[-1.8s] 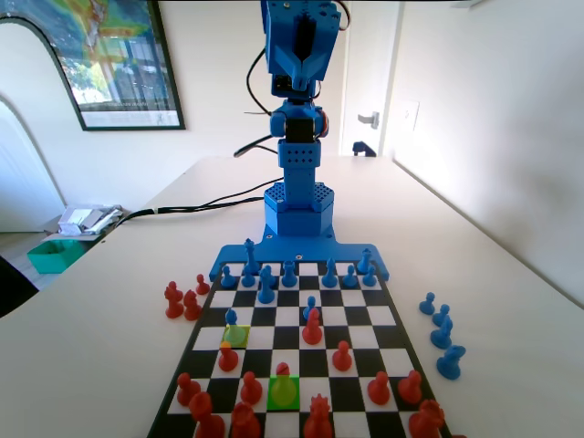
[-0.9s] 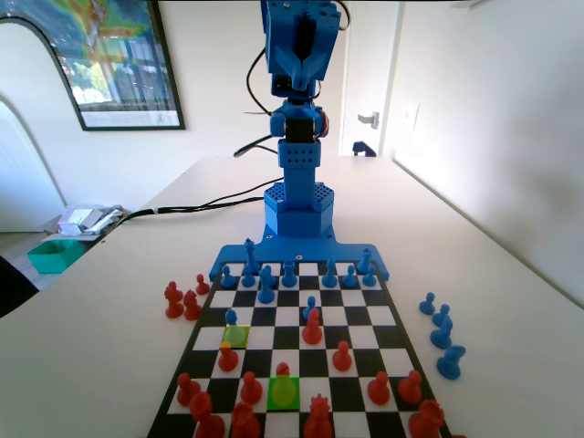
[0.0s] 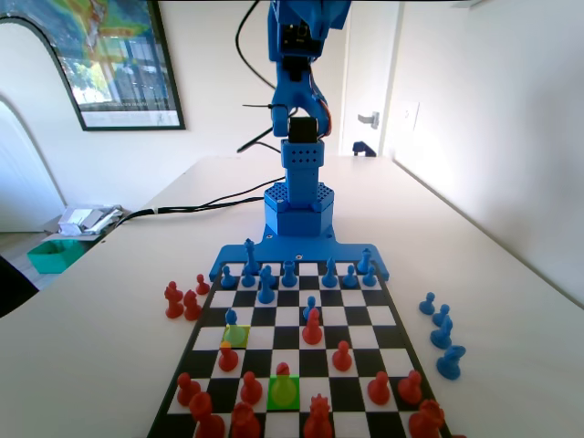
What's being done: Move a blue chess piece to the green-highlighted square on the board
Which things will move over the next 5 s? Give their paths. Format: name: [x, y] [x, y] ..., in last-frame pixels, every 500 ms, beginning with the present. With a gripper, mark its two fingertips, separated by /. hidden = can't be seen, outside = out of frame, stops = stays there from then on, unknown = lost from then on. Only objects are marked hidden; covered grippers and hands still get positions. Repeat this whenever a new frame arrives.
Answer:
gripper: [335, 61]/[335, 61] [322, 151]/[322, 151] [321, 238]/[321, 238] [315, 291]/[315, 291] [277, 377]/[273, 376] [286, 382]/[273, 380] [294, 383]/[282, 381] [300, 391]/[286, 391] [296, 393]/[283, 392] [296, 393]/[283, 392] [296, 404]/[282, 403]

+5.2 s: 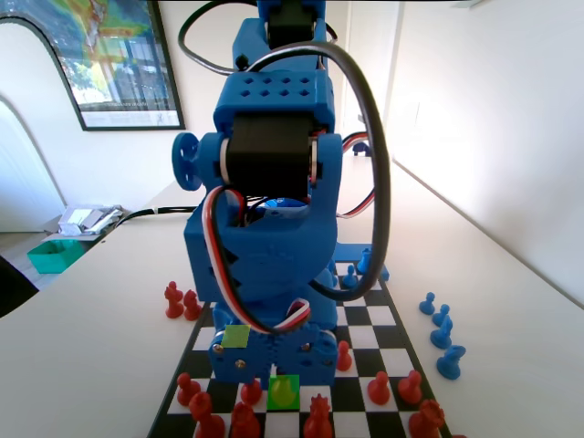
red chess pawn: [284, 386] [283, 385] [283, 384] [275, 361] [238, 292] [173, 276] [162, 304] [166, 313] [173, 318] stops
tall red chess piece: [173, 303] [173, 303] [173, 303] [173, 303] [173, 303] [173, 303] [174, 302] hidden hidden [183, 295] [186, 293]
gripper: [296, 404]/[282, 403] [296, 402]/[283, 402] [296, 402]/[292, 402] [290, 378]/[286, 377] [256, 316]/[251, 315] [184, 295]/[181, 294] [172, 320]/[170, 319] [178, 338]/[176, 336] [182, 337]/[174, 334] [203, 312]/[190, 309] [200, 303]/[186, 300]

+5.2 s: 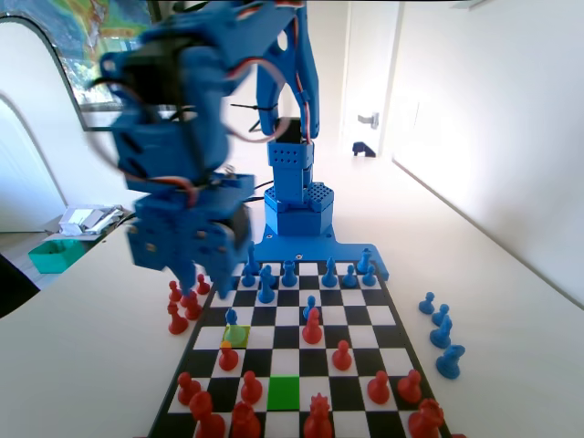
blue chess bishop: [234, 328] [234, 328] [234, 328] [234, 328] [230, 327] [251, 343] [272, 360] [293, 376] [289, 380] [285, 384] [284, 386]
gripper: [219, 318]/[202, 316] [250, 333]/[233, 332] [239, 343]/[222, 342] [239, 356]/[225, 355] [239, 356]/[235, 356] [259, 346]/[255, 345] [295, 367]/[290, 366] [310, 394]/[305, 394] [303, 403]/[298, 402] [298, 412]/[287, 411] [295, 415]/[278, 412]

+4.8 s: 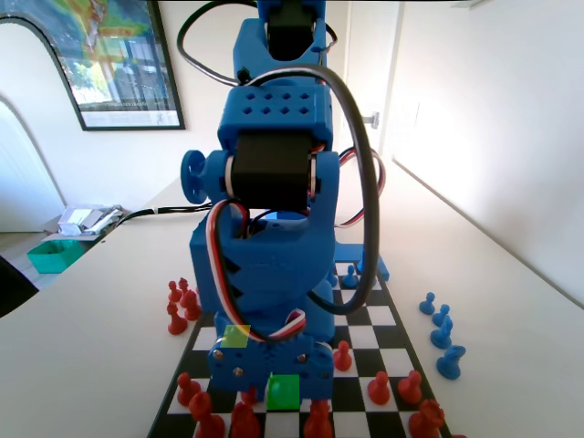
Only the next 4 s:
gripper: [295, 419]/[278, 416] [295, 406]/[280, 404] [298, 376]/[282, 374] [295, 284]/[295, 284] [315, 146]/[315, 146] [305, 133]/[305, 133] [302, 132]/[302, 132] [308, 110]/[308, 110] [309, 109]/[309, 109]

